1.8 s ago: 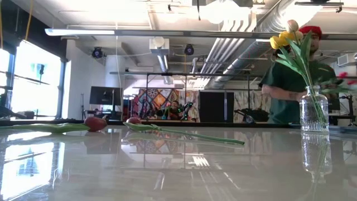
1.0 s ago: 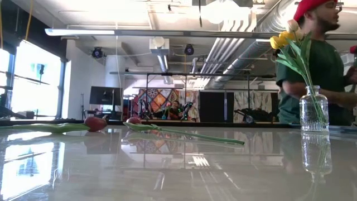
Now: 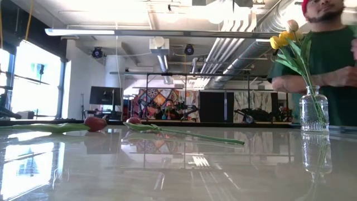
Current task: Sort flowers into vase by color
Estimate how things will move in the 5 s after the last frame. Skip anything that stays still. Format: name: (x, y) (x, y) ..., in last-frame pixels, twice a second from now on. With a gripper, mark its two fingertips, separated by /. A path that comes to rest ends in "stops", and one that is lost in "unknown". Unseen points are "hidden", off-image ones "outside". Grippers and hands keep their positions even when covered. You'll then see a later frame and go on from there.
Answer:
green-stemmed flower: hidden hidden hidden hidden hidden hidden (302, 2) (316, 3) (330, 10) hidden hidden

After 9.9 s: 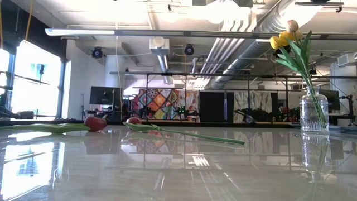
pink tulip with long stem: (166, 131) (166, 131) (166, 131) (165, 131) (161, 111) (156, 78) hidden hidden hidden hidden hidden
robot's left gripper: outside (140, 50)/(137, 48) (162, 105)/(157, 107) (163, 129)/(157, 131) (160, 135)/(160, 135) (155, 76)/(155, 76) outside outside outside outside outside

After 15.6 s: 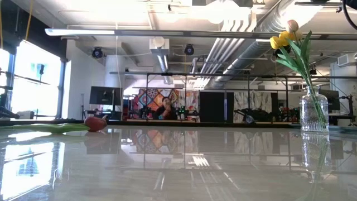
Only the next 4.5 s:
reddish-pink tulip with broad leaf: (61, 127) (61, 127) (61, 127) (61, 127) (61, 127) (61, 127) (61, 128) (61, 128) (61, 128) (93, 94)
robot's left gripper: outside outside outside outside (168, 27)/(173, 18) (127, 72)/(133, 67) (84, 109)/(92, 107) (72, 128)/(79, 128) (74, 132)/(78, 132) (120, 101)/(120, 101)

